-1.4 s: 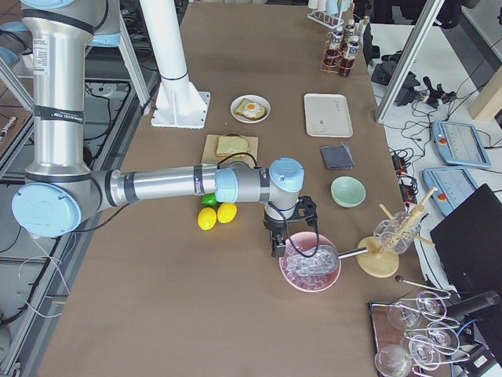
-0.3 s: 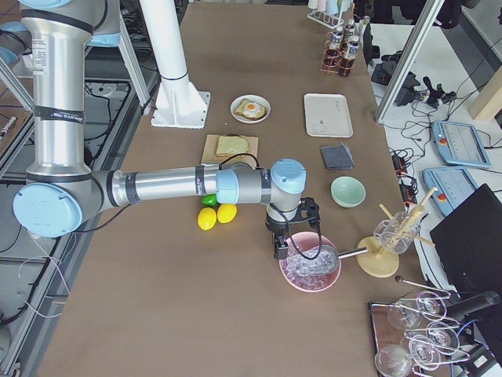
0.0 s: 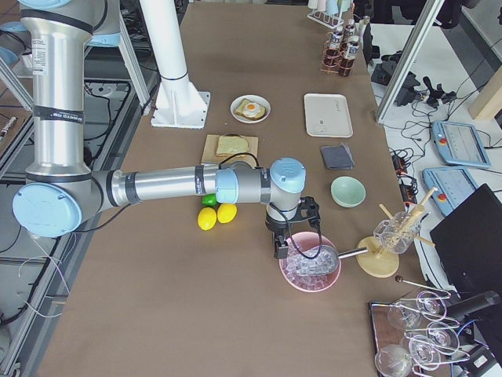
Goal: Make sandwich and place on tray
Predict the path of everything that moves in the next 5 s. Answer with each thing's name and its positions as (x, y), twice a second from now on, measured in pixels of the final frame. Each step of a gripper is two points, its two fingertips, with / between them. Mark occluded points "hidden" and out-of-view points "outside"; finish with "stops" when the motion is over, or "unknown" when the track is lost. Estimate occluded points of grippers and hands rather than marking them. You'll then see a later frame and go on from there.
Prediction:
left gripper: (280, 258)/(280, 255) (279, 257)/(279, 254) (279, 256)/(279, 253) (278, 253)/(278, 250) (278, 247)/(278, 244) (278, 231)/(278, 228) (276, 204)/(276, 201) (264, 177)/(265, 174) (249, 157)/(250, 153) (237, 158)/(239, 151) (225, 158)/(228, 149)

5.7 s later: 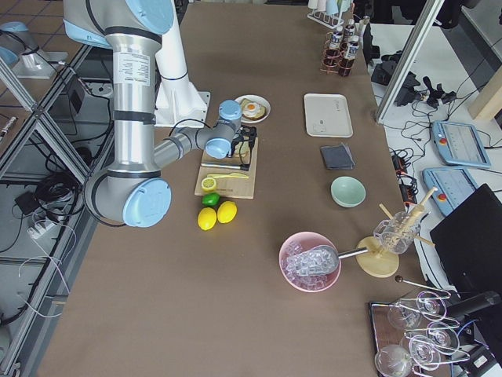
plain bread slice: (233, 146) (237, 139) (241, 128) (246, 118) (250, 108) (251, 107) (251, 106) (252, 105) hidden hidden hidden
left gripper: (229, 156)/(231, 151) (232, 150)/(234, 143) (234, 137)/(237, 132) (237, 124)/(240, 120) (239, 113)/(243, 109) (241, 113)/(245, 109) (242, 114)/(246, 109) (244, 115)/(249, 109) (252, 122)/(255, 117) (259, 129)/(262, 125) (266, 137)/(268, 134)

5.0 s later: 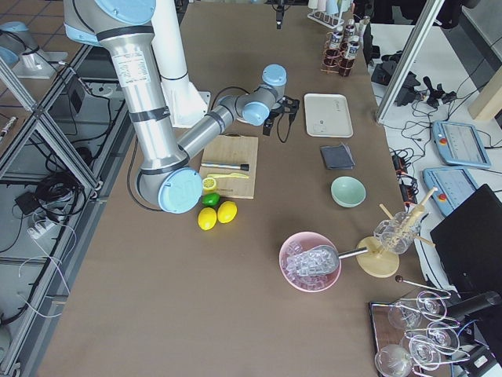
plain bread slice: hidden hidden (251, 104) (251, 104) (251, 104) (251, 104) (251, 104) (253, 103) (269, 100) (285, 97) (304, 100)
round white plate: (250, 109) (250, 109) (250, 109) (250, 109) (250, 109) (250, 109) (250, 109) (252, 109) (267, 105) (282, 102) (301, 105)
bread slice with fried egg: hidden hidden (250, 109) (250, 109) (250, 109) (250, 109) (250, 109) (252, 109) (267, 105) (283, 102) (302, 105)
left gripper: (266, 136)/(267, 133) (268, 149)/(269, 146) (270, 162)/(270, 160) (270, 167)/(270, 164) (270, 171)/(270, 168) stops
right gripper: (278, 29)/(279, 27) (273, 52)/(274, 50) (267, 75)/(269, 72) (262, 84)/(264, 81) (258, 92)/(260, 88) (254, 98)/(256, 94) (254, 98)/(255, 95) (255, 98)/(255, 95) (267, 93)/(267, 91) (279, 89)/(278, 86) (296, 92)/(295, 90)

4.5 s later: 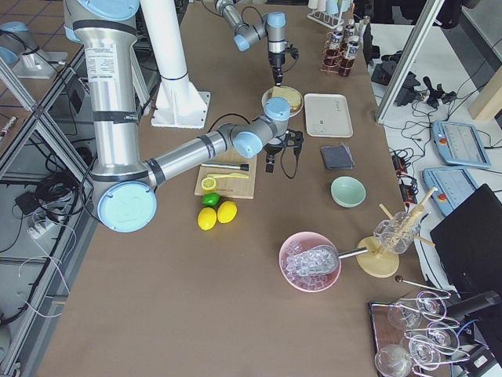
plain bread slice: (285, 97) (304, 100) (323, 103) (331, 105) stops
round white plate: (282, 102) (301, 105) (319, 109) (326, 110) stops
bread slice with fried egg: (283, 102) (302, 105) (320, 109) (328, 110) stops
left gripper: (269, 173)/(270, 170) (270, 172)/(270, 170) (270, 172)/(270, 170) (271, 172)/(271, 169) (271, 171)/(271, 169) (271, 170)/(271, 168) (273, 182)/(273, 180) (276, 195)/(276, 192) (279, 208)/(279, 205) (275, 230)/(275, 227) (271, 252)/(271, 249)
right gripper: (279, 89)/(278, 86) (296, 92)/(295, 90) (313, 95)/(312, 93) (320, 95)/(318, 93) (319, 93)/(317, 90) (318, 91)/(315, 87) (308, 66)/(307, 63) (298, 38)/(297, 36) (288, 11)/(287, 9) outside outside

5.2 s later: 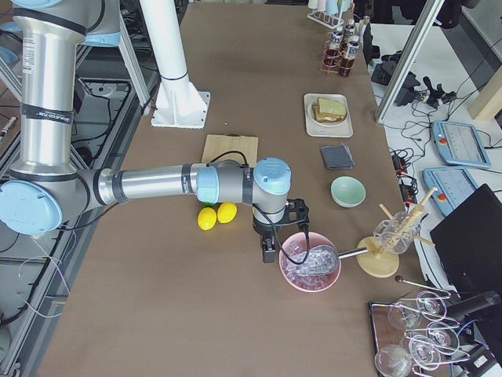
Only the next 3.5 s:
left gripper: (268, 263)/(268, 260) (267, 268)/(267, 265) (266, 274)/(266, 270) stops

